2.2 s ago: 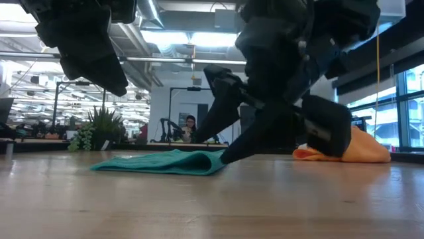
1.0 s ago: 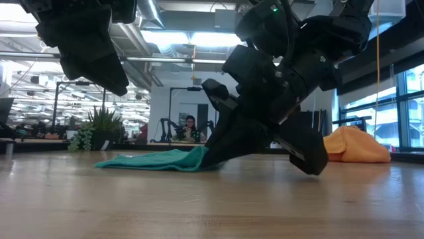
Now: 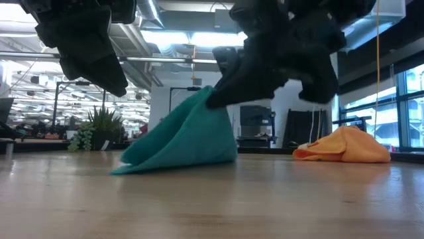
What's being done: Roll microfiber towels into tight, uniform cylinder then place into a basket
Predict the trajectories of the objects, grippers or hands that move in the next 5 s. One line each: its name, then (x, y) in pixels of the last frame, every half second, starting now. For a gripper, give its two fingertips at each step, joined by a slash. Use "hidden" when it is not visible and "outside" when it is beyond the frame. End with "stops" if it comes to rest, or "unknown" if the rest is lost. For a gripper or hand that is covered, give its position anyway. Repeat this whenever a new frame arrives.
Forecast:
teal microfiber towel: (185, 138) (196, 136) (207, 138) (215, 145) (217, 148) (215, 152) (208, 155) (201, 157) (195, 156) stops
robot's left gripper: (123, 93)/(124, 87) (123, 93)/(124, 87) (123, 93)/(124, 86) (124, 92)/(125, 86) (124, 92)/(125, 86) (124, 92)/(125, 86) (126, 92)/(127, 86) (125, 92)/(126, 87) (127, 98)/(127, 93) (146, 101)/(142, 100) (154, 98)/(152, 98)
robot's right gripper: (209, 101)/(208, 101) (209, 98)/(209, 98) (214, 112)/(215, 112) (224, 124)/(224, 124) (224, 125)/(225, 125) (223, 119)/(224, 118) (232, 157)/(231, 155) (207, 143)/(209, 149) (218, 103)/(215, 107) (241, 117)/(236, 118) (248, 121)/(241, 121)

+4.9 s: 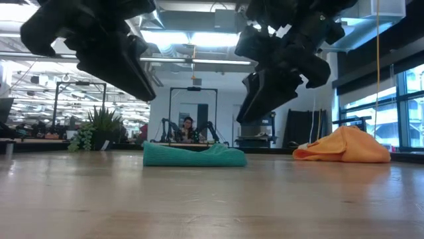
teal microfiber towel: (195, 156) (195, 156) (191, 156) (187, 156) (185, 156) (186, 155) (187, 154) (189, 153) (190, 151) (193, 150) (198, 151)
robot's left gripper: (152, 97)/(149, 98) (161, 102)/(158, 103) (157, 135)/(153, 139) (160, 139)/(156, 143) (154, 159)/(150, 165) (151, 164)/(150, 166) (144, 162)/(144, 162) (151, 143)/(151, 143) (156, 130)/(156, 130) (167, 130)/(167, 130) (177, 129)/(177, 129)
robot's right gripper: (246, 121)/(239, 121) (248, 121)/(240, 122) (234, 153)/(224, 148) (226, 169)/(217, 162) (220, 166)/(219, 165) (220, 166)/(219, 165) (225, 167)/(225, 167) (235, 168)/(234, 168) stops

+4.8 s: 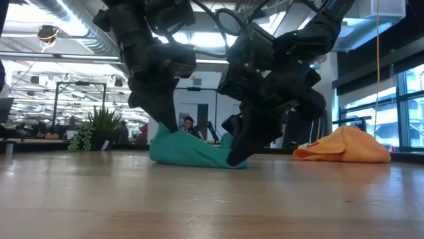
teal microfiber towel: (196, 150) (201, 152) (204, 154) (207, 155) (210, 154) (208, 151) (207, 152) (208, 152) (202, 150) (197, 152) (192, 154)
robot's left gripper: (174, 130)/(174, 130) (186, 135)/(186, 135) (189, 142)/(189, 142) (189, 157)/(189, 157) (187, 163)/(187, 163) (185, 163)/(185, 163) (185, 163)/(185, 163) (180, 170)/(180, 170) (172, 173)/(172, 173) (172, 173)/(172, 173) (175, 164)/(175, 164)
robot's right gripper: (236, 170)/(236, 170) (236, 169)/(236, 169) (237, 169)/(236, 169) (240, 165)/(240, 165) (242, 147)/(241, 147) (233, 138)/(232, 138) (235, 145)/(235, 145) (240, 139)/(239, 140) (229, 129)/(229, 129) (227, 154)/(227, 154) (227, 161)/(226, 162)

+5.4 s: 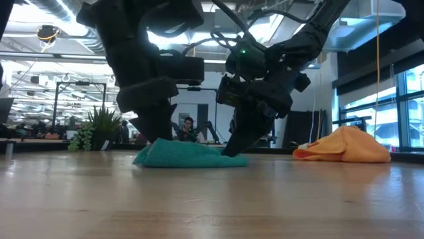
teal microfiber towel: (187, 155) (187, 153) (186, 155) (186, 155) (188, 152) (188, 152) (185, 154) (182, 154) (181, 153) (179, 152) (176, 152)
robot's left gripper: (168, 160)/(168, 160) (160, 143)/(160, 143) (150, 155)/(150, 155) (147, 162)/(147, 162) (147, 163)/(147, 163) (147, 163)/(147, 163) (147, 164)/(147, 164) (148, 163)/(148, 163) (146, 158)/(148, 161) (144, 126)/(146, 127) (137, 116)/(137, 116)
robot's right gripper: (228, 164)/(228, 164) (229, 165)/(229, 166) (228, 165)/(228, 165) (225, 160)/(223, 163) (227, 130)/(224, 134) (218, 113)/(210, 114) (209, 152)/(203, 150) (208, 161)/(203, 158) (208, 161)/(203, 158) (207, 161)/(203, 159) (201, 153)/(201, 156)

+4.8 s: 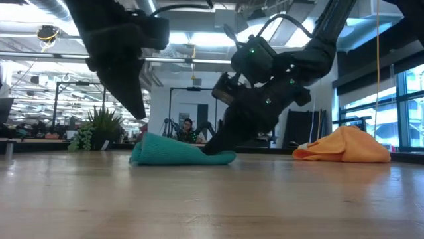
robot's left gripper: (141, 117)/(142, 117) (140, 115)/(141, 115) (144, 116)/(142, 116) (149, 118)/(149, 117) (155, 141)/(153, 144) (148, 164)/(145, 170) (140, 170)/(140, 170) (152, 139)/(152, 139) (148, 138)/(148, 138) (152, 136)/(152, 136) (157, 128)/(157, 128)

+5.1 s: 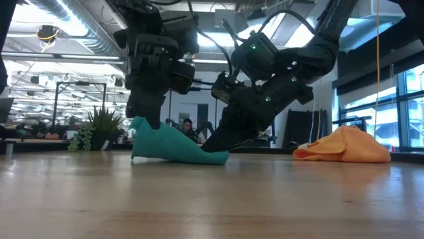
teal microfiber towel: (176, 144) (175, 147) (174, 151) (177, 151) (174, 151) (171, 150) (174, 146) (176, 146) (179, 150) (183, 152) (184, 153)
robot's left gripper: (154, 127)/(154, 127) (144, 143)/(144, 143) (151, 140)/(151, 140) (163, 143)/(163, 143) (144, 137)/(144, 137) (145, 142)/(145, 141) (163, 127)/(163, 127) (163, 123)/(163, 123) (164, 140)/(164, 140) (170, 147)/(170, 147) (171, 153)/(171, 153)

